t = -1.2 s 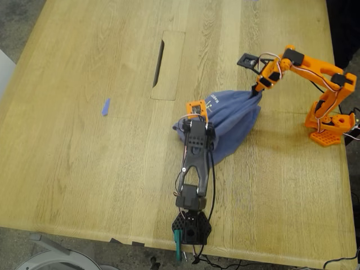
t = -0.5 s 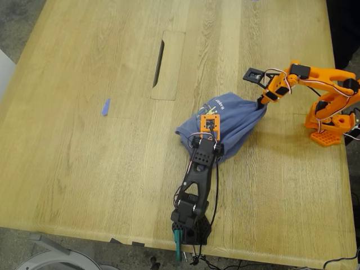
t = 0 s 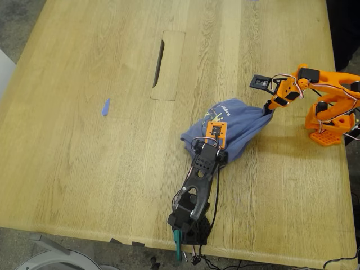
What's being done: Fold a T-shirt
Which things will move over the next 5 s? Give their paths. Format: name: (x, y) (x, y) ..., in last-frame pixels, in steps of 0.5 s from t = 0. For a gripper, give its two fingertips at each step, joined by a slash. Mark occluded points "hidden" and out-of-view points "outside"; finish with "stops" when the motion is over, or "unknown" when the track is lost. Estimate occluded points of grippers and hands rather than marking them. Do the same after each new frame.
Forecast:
blue T-shirt: (224, 130) (229, 135) (231, 141) (230, 143) (226, 146) stops
left gripper: (211, 156)/(214, 157) (219, 166)/(222, 168) (212, 170)/(223, 174) (190, 170)/(222, 176) (190, 169)/(222, 175) (193, 166)/(224, 172) (194, 158)/(222, 164) (199, 146)/(217, 149) (206, 141)/(212, 141) (199, 141)/(204, 140) (188, 143)/(192, 141)
right gripper: (264, 109)/(267, 111) (271, 119)/(273, 122) (274, 120)/(276, 129) (280, 115)/(279, 134) (277, 113)/(276, 131) (266, 110)/(267, 129) (255, 109)/(258, 124) (239, 117)/(242, 125) (229, 129)/(232, 136) (242, 132)/(245, 138) (259, 128)/(263, 135)

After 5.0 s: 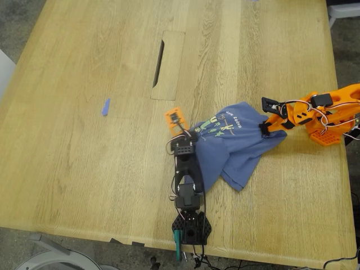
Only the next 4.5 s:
left gripper: (188, 143)/(192, 141) (187, 140)/(191, 138) (209, 138)/(213, 138) (206, 142)/(210, 141) (193, 143)/(197, 141) (177, 144)/(180, 142) (165, 161)/(167, 159) (156, 188)/(157, 185) (153, 200)/(154, 197) (153, 209)/(153, 206)
right gripper: (259, 128)/(263, 135) (259, 111)/(262, 119) (233, 115)/(237, 123) (232, 124)/(235, 131) (254, 130)/(258, 136) (268, 116)/(270, 123) (285, 98)/(285, 103) (309, 84)/(308, 86) (319, 89)/(318, 91) (325, 92)/(324, 94)

